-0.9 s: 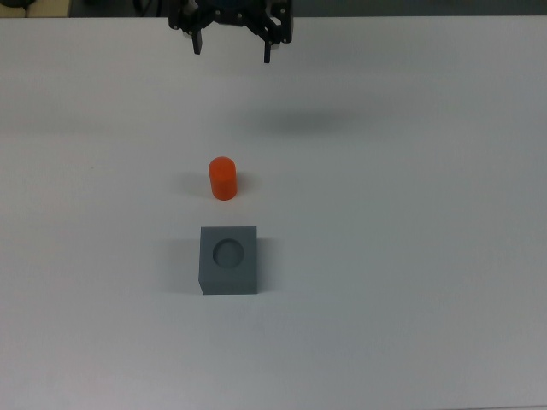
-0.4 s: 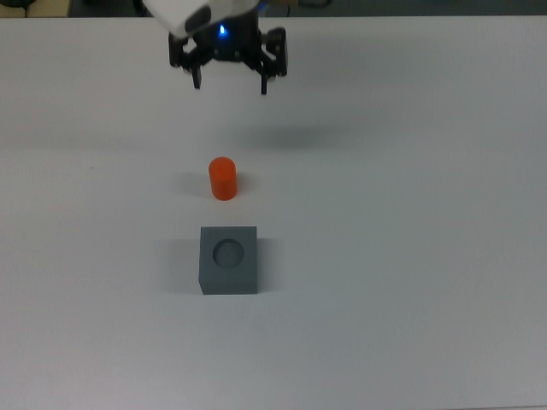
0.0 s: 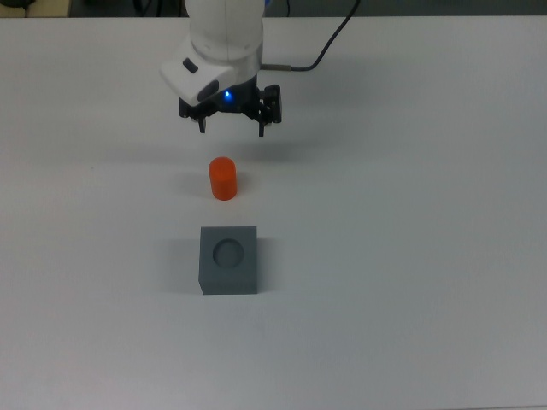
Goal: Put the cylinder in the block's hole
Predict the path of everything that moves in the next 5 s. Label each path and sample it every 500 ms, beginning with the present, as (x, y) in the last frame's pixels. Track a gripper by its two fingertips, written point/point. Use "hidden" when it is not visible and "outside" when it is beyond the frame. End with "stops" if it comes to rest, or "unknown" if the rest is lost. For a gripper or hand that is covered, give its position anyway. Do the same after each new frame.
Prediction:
orange cylinder: (223, 179) (223, 179) (222, 179) (209, 181) (201, 197) (207, 222) (219, 239) (226, 233) stops
gripper: (205, 129)/(258, 133) (197, 161)/(246, 165) (203, 173)/(240, 176) (197, 179)/(224, 181) (185, 186)/(217, 189) (188, 216)/(219, 221) (206, 235)/(236, 240) (211, 226)/(240, 231) (204, 223)/(248, 230) (198, 137)/(259, 147) (184, 82)/(243, 93)

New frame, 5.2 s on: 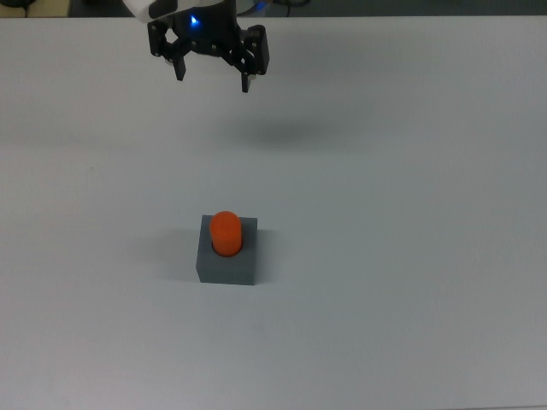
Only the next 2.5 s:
gripper: (183, 77)/(242, 88) (180, 76)/(239, 88) (172, 75)/(231, 88) stops

